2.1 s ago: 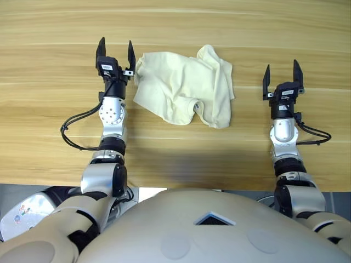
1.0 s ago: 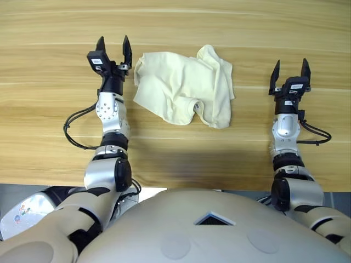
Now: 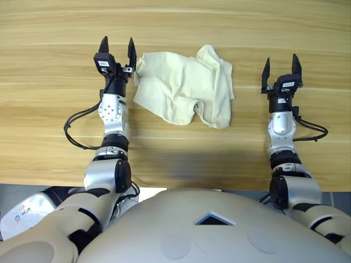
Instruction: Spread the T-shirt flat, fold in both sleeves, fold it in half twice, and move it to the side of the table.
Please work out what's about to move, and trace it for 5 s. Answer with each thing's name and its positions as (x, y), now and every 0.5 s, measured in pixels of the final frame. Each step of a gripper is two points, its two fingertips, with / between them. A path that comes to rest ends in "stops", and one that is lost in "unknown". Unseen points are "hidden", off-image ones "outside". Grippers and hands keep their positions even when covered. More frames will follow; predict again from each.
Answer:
left gripper: (106, 36)/(131, 37) (135, 72)/(154, 92) (153, 94)/(168, 123) (156, 95)/(166, 119) (158, 96)/(164, 115) (160, 100)/(164, 119) (162, 106)/(166, 124) (162, 106)/(165, 122) (161, 104)/(164, 115) (160, 101)/(162, 108) (145, 97)/(146, 102)
right gripper: (269, 57)/(295, 53) (262, 75)/(288, 64) (254, 94)/(279, 78) (245, 114)/(266, 98) (236, 134)/(253, 117) (235, 137)/(251, 120) (237, 136)/(252, 119) (236, 135)/(251, 118) (234, 132)/(248, 116) (232, 130)/(246, 114) (229, 131)/(241, 115)

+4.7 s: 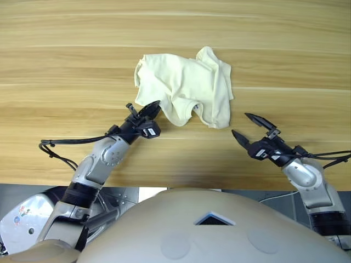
pale yellow T-shirt: (186, 87) (177, 90) (170, 93) (170, 94) (171, 94) (171, 93) (178, 79) (188, 55) (192, 33) (188, 46) (187, 85)
left gripper: (160, 100)/(161, 105) (134, 95)/(136, 100) (115, 92)/(117, 96) (124, 94)/(125, 98) (127, 96)/(129, 100) (128, 97)/(130, 101) outside outside outside (118, 66)/(120, 69) (116, 116)/(122, 122)
right gripper: (231, 129)/(245, 113) (227, 131)/(239, 116) (221, 135)/(231, 119) (207, 139)/(215, 122) (208, 137)/(212, 125) (212, 132)/(213, 127) outside outside outside (249, 90)/(250, 87) (237, 144)/(239, 138)

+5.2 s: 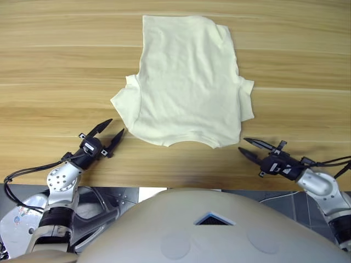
pale yellow T-shirt: (186, 85) (186, 85) (187, 84) (185, 83) (186, 83) (192, 85) (199, 87) (203, 88) stops
left gripper: (113, 118)/(124, 128) (115, 114)/(132, 125) (126, 105)/(143, 118) (126, 98)/(143, 111) (128, 97)/(144, 111) (131, 98)/(146, 111) (139, 107)/(154, 120) (147, 110)/(162, 124) (113, 90)/(132, 107) (112, 100)/(121, 115) (124, 86)/(130, 103)
right gripper: (238, 147)/(243, 138) (247, 120)/(254, 112) (251, 107)/(259, 99) (258, 93)/(267, 83) (240, 105)/(248, 96) (263, 108)/(270, 99) (271, 106)/(280, 97) (277, 76)/(288, 65) (270, 67)/(285, 57) (270, 76)/(284, 67) (271, 79)/(284, 71)

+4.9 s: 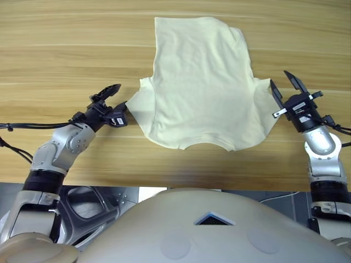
left gripper: (121, 84)/(128, 101) (132, 91)/(135, 108) (131, 94)/(131, 106) (131, 99)/(132, 109) (134, 100)/(134, 109) (137, 97)/(137, 103) (137, 96)/(137, 102) (155, 98)/(153, 105) (171, 97)/(169, 106) (174, 100)/(177, 113) (170, 103)/(174, 117)
right gripper: (270, 79)/(284, 70) (271, 80)/(285, 72) (271, 80)/(284, 72) (271, 84)/(284, 76) (271, 87)/(284, 80) (270, 89)/(283, 82) (270, 90)/(283, 83) (270, 90)/(283, 83) (269, 87)/(282, 80) (268, 88)/(280, 80) (280, 133)/(287, 124)

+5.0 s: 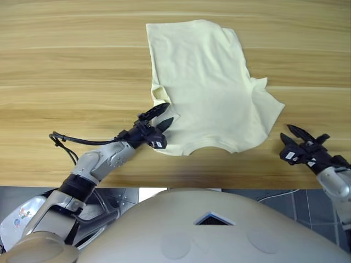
pale yellow T-shirt: (203, 91) (200, 98) (200, 98) (200, 98) (201, 98) (200, 98) (200, 98) (200, 98) (198, 97) (195, 96) (199, 106)
left gripper: (170, 103)/(174, 117) (167, 112)/(170, 126) (164, 106)/(169, 120) (159, 93)/(167, 108) (154, 84)/(165, 99) (154, 81)/(166, 97) (156, 83)/(167, 98) (155, 83)/(167, 98) (156, 83)/(167, 98) (158, 83)/(169, 98) (176, 114)/(181, 130)
right gripper: (280, 133)/(287, 124) (277, 113)/(281, 103) (279, 109)/(281, 103) (279, 108)/(281, 103) (278, 113)/(282, 106) (277, 111)/(280, 103) (276, 108)/(278, 100) (274, 107)/(275, 101) (259, 111)/(258, 105) (235, 118)/(234, 111) (255, 82)/(267, 70)

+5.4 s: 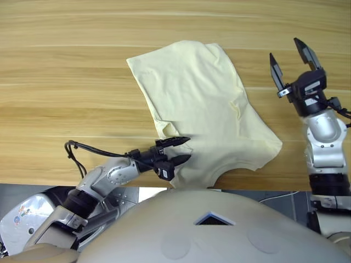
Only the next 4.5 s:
pale yellow T-shirt: (202, 115) (187, 108) (172, 101) (175, 100) (175, 106) (165, 113) (169, 106) (172, 100) stops
left gripper: (191, 139)/(191, 156) (173, 114)/(178, 132) (155, 89)/(164, 109) (180, 100)/(182, 117) (191, 115)/(190, 130) (183, 123)/(183, 139) (187, 102)/(190, 119) (172, 78)/(180, 96) (84, 61)/(102, 78) (115, 119)/(117, 137)
right gripper: (270, 53)/(295, 38) (256, 60)/(271, 45) (241, 67)/(248, 51) (230, 69)/(231, 53) (220, 68)/(218, 52) (195, 48)/(196, 30) (202, 35)/(204, 19) (215, 29)/(220, 13) (251, 77)/(264, 64) (241, 155)/(246, 142)

